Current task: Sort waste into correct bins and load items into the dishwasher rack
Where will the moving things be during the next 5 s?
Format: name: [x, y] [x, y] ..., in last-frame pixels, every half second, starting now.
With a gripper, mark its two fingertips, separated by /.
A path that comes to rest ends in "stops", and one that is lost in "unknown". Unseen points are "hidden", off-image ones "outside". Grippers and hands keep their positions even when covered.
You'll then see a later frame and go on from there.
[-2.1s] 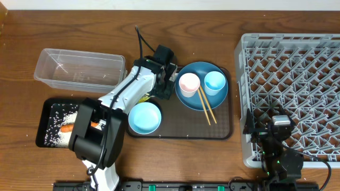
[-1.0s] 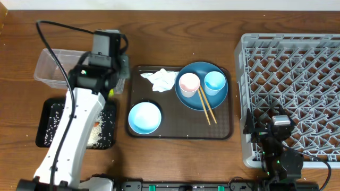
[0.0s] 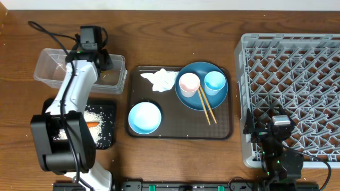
robot's left gripper: [89, 66]/[103, 61] [98, 68]/[117, 60] [104, 63]/[126, 54] [126, 64]/[149, 59] [141, 65]/[166, 64] [144, 69]/[167, 68] [145, 72]/[167, 71] [145, 73]/[167, 72] [146, 75]/[168, 74] [146, 76]/[167, 76] [148, 77]/[164, 76]

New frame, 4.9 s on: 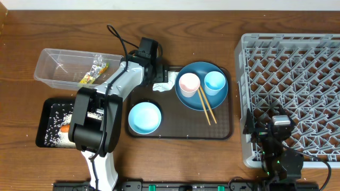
crumpled white napkin: [160, 80] [163, 80] [161, 78] [159, 77] [140, 71] [114, 66] [109, 74] [109, 78] stops
robot's left gripper: [147, 77]/[165, 76] [150, 77]/[160, 76] [155, 77]/[156, 77] [153, 76]/[153, 76] [131, 57]/[132, 57] [89, 60]/[89, 60] [91, 67]/[94, 66] [90, 72]/[104, 65] [112, 69]/[128, 61] [145, 88]/[164, 81] [165, 102]/[188, 99]

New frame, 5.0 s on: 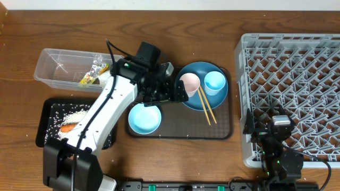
pink cup: [189, 85] [189, 85] [189, 85] [189, 85] [189, 85] [189, 85] [189, 85] [186, 83] [178, 79] [183, 79] [183, 81]
robot's left gripper: [165, 102]/[188, 99] [164, 95]/[188, 95] [166, 91]/[189, 91] [159, 88]/[183, 89] [162, 83]/[186, 82] [174, 83]/[195, 82] [175, 85]/[190, 84] [179, 86]/[185, 85] [167, 78]/[168, 78] [170, 72]/[170, 72] [176, 75]/[177, 76]

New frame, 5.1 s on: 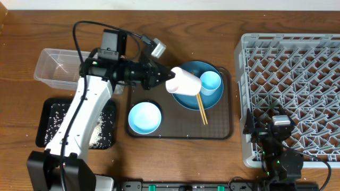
pink cup: [183, 82] [177, 80] [172, 79] [173, 79] [174, 79] [174, 79] [177, 81] [179, 82] [179, 80] [190, 74] [229, 60]
robot's left gripper: [173, 74]/[174, 74] [158, 73]/[159, 73] [163, 73]/[164, 73] [165, 73]/[165, 73] [166, 73]/[166, 73] [166, 73]/[166, 73] [169, 74]/[169, 75] [173, 76]/[173, 76] [172, 76]/[172, 76] [176, 78]/[177, 81] [175, 77]/[176, 81]
robot's right gripper: [248, 109]/[278, 107] [248, 109]/[278, 107] [248, 109]/[278, 107] [241, 111]/[267, 106] [229, 108]/[250, 100] [213, 86]/[224, 83] [186, 95]/[192, 84] [183, 93]/[185, 84] [183, 89]/[185, 80] [193, 82]/[195, 74] [233, 66]/[235, 61]

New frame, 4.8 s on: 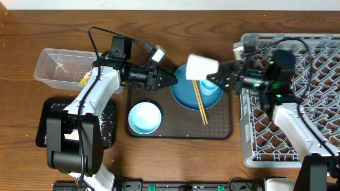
pink cup: [202, 68] [269, 48] [291, 57] [301, 68] [290, 78] [272, 84] [263, 83] [260, 87] [259, 89] [259, 91] [258, 92]
robot's left gripper: [175, 78]/[177, 81] [175, 77]/[176, 81] [175, 77]/[176, 81] [175, 77]/[176, 81] [170, 73]/[173, 76] [162, 73]/[167, 74] [161, 73]/[167, 74] [161, 73]/[167, 74] [161, 73]/[167, 74] [160, 72]/[167, 74] [172, 74]/[179, 77]
robot's right gripper: [209, 75]/[212, 68] [276, 58]/[279, 55] [314, 53]/[316, 58] [301, 70]/[310, 79] [285, 80]/[301, 85] [271, 85]/[286, 89] [262, 84]/[276, 86] [260, 86]/[273, 88] [259, 90]/[280, 92] [254, 89]/[276, 91] [245, 87]/[268, 90]

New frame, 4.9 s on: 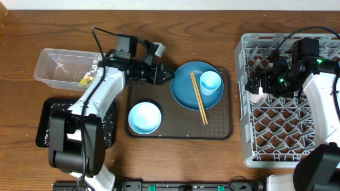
light blue cup: [210, 83] [210, 83] [210, 83] [210, 83] [207, 84] [201, 82] [182, 70] [181, 76] [192, 83] stops
robot's left gripper: [168, 73]/[175, 76] [188, 76]/[195, 80] [197, 78]/[208, 82] [194, 76]/[205, 80] [196, 80]/[201, 81] [191, 81]/[191, 81] [165, 61]/[166, 61] [175, 73]/[175, 73] [187, 76]/[187, 76] stops
robot's right gripper: [246, 87]/[269, 90] [245, 87]/[268, 90] [245, 87]/[268, 90] [245, 87]/[268, 90] [245, 87]/[268, 90] [245, 87]/[268, 90] [245, 87]/[268, 90] [245, 87]/[268, 90] [245, 87]/[268, 90] [243, 88]/[264, 96] [219, 85]/[233, 86]

